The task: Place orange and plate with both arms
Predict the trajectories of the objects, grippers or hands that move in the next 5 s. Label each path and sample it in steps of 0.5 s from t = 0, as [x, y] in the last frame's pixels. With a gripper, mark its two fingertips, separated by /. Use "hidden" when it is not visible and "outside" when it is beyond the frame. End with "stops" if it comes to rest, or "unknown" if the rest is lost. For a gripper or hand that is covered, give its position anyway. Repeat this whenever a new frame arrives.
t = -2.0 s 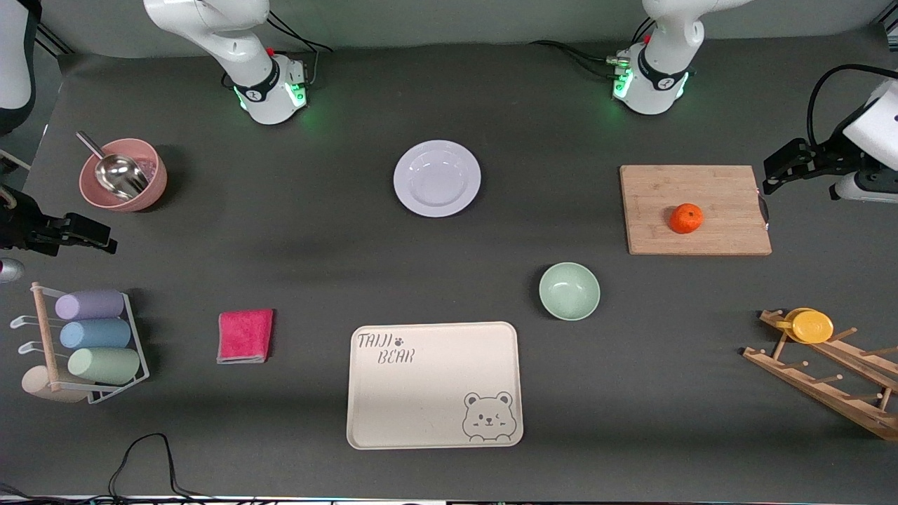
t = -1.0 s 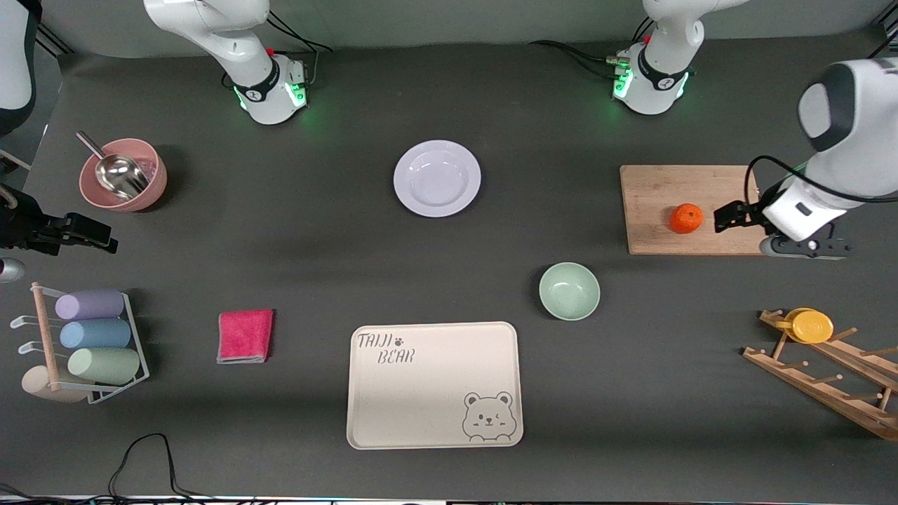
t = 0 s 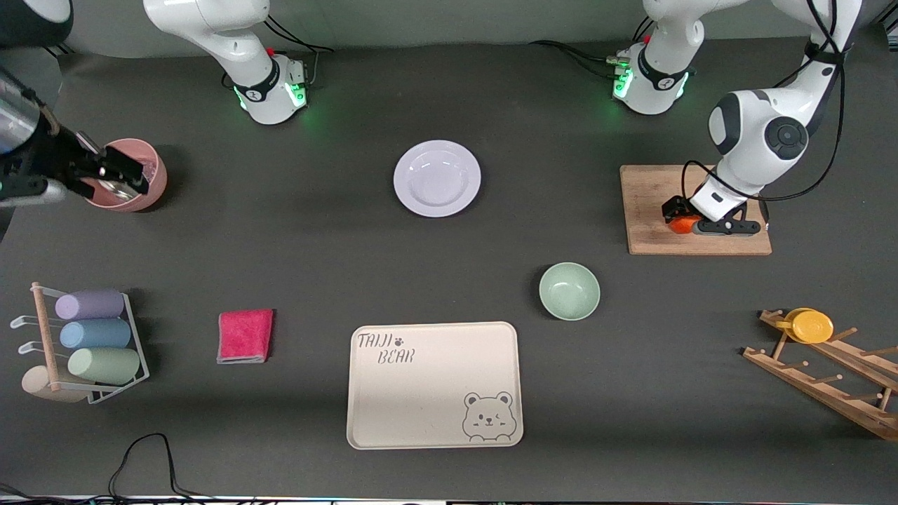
orange: [683, 219] [680, 217] [674, 215] [642, 205] [550, 183] hidden [450, 185] stops
robot's left gripper: [668, 220]/[704, 221] [669, 223]/[694, 224] [665, 217]/[691, 219] [629, 206]/[658, 209] [534, 183]/[564, 181] [463, 187]/[491, 181] [438, 191]/[462, 182] [433, 188]/[456, 179] [431, 191]/[458, 180] [443, 213]/[480, 203] [528, 233]/[574, 235]
robot's right gripper: [95, 195]/[145, 191] [114, 171]/[162, 168] [163, 171]/[203, 165] [236, 179]/[260, 167] [280, 182]/[289, 165] [309, 192]/[313, 173] [320, 199]/[322, 182] [327, 198]/[329, 183] [332, 195]/[333, 186] [333, 194]/[334, 186] [364, 193]/[366, 185]

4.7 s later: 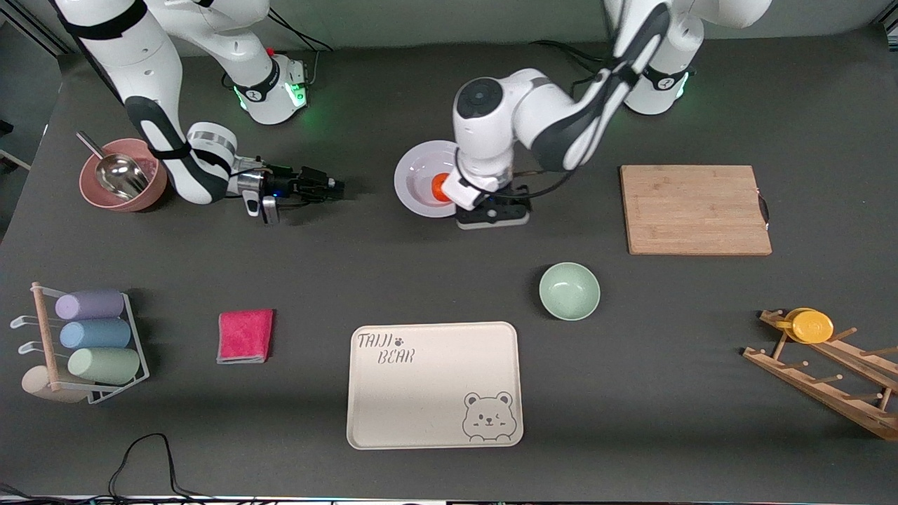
orange: [445, 187] [445, 187] [445, 187] [445, 187] [445, 187] [445, 187] [446, 188] [449, 190] [452, 193] [448, 220] [441, 261]
pale lavender plate: [438, 178] [438, 178] [438, 178] [438, 178] [438, 178] [438, 178] [439, 179] [442, 181] [445, 183] [441, 210] [432, 250]
robot's left gripper: [472, 223]/[512, 218] [580, 241]/[632, 244] [697, 240]/[756, 238] [756, 211]/[817, 207] [744, 198]/[802, 195] [733, 200]/[789, 199] stops
robot's right gripper: [343, 194]/[344, 186] [375, 191]/[378, 183] [384, 191]/[388, 183] [393, 192]/[396, 183] [402, 190]/[405, 181] [403, 189]/[406, 181] [404, 187]/[406, 183] [405, 186]/[406, 185] [409, 190]/[410, 189] [403, 181]/[403, 181] [379, 189]/[379, 188]

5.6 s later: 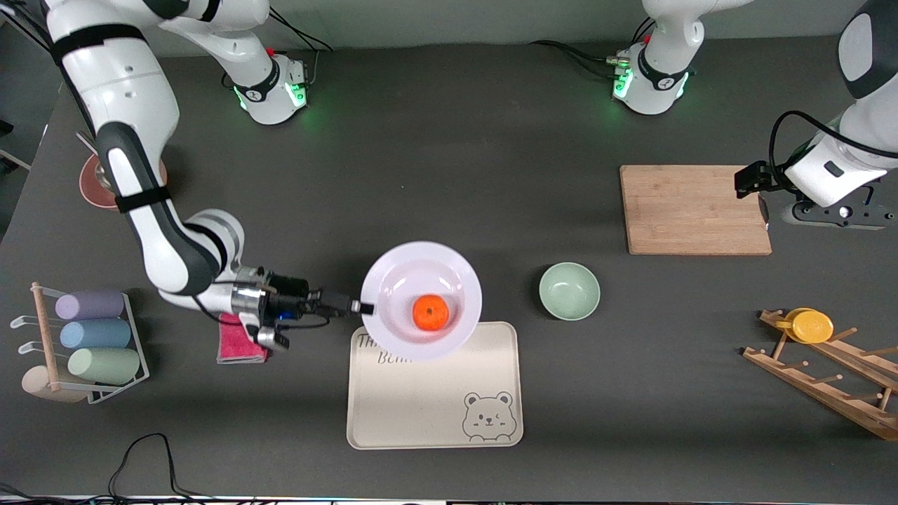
orange: [431, 313] [442, 373] [443, 396] [444, 397] [446, 396] [445, 396] [445, 394] [444, 393] [439, 393] [432, 393] [431, 393]
pale lavender plate: [421, 300] [433, 360] [436, 384] [437, 386] [439, 385] [438, 386] [438, 383] [438, 382] [433, 382] [425, 382] [424, 382]
robot's right gripper: [375, 312]/[375, 311] [388, 376]/[388, 376] [390, 390]/[390, 390] [397, 388]/[397, 388] [397, 389]/[397, 389] [396, 388]/[397, 388] [397, 387]/[397, 387] [396, 385]/[397, 385] [395, 385]/[397, 383] [379, 388]/[382, 386] [373, 386]/[377, 384]

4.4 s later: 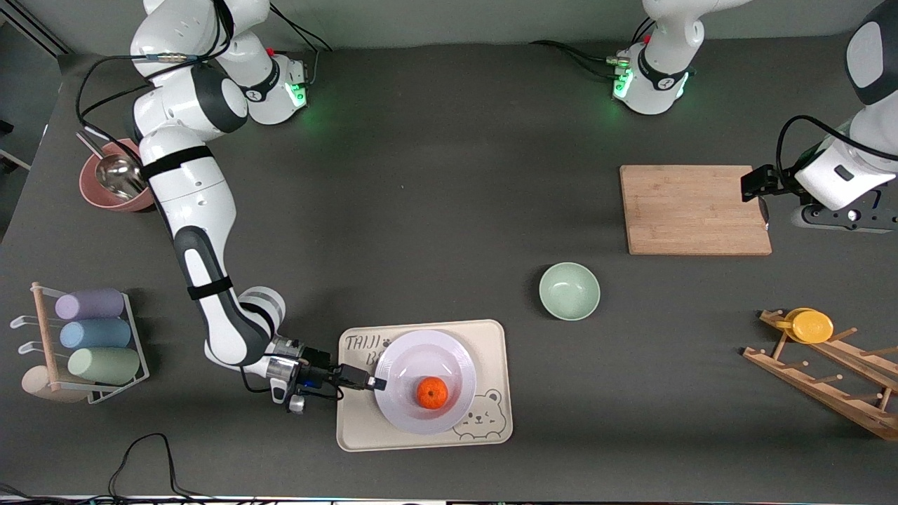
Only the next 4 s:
robot's left gripper: [746, 197]/[800, 200] [750, 197]/[804, 200] [751, 197]/[804, 200] [750, 197]/[804, 200] [750, 197]/[804, 200] [750, 197]/[804, 200] [754, 200]/[808, 203] [777, 184]/[835, 186] [787, 173]/[846, 174]
robot's right gripper: [382, 388]/[385, 386] [374, 386]/[378, 385] [349, 385]/[355, 384] [311, 369]/[321, 369] [223, 326]/[247, 319] [127, 279]/[168, 270] [79, 239]/[129, 235] [70, 236]/[122, 234] [68, 236]/[121, 234]

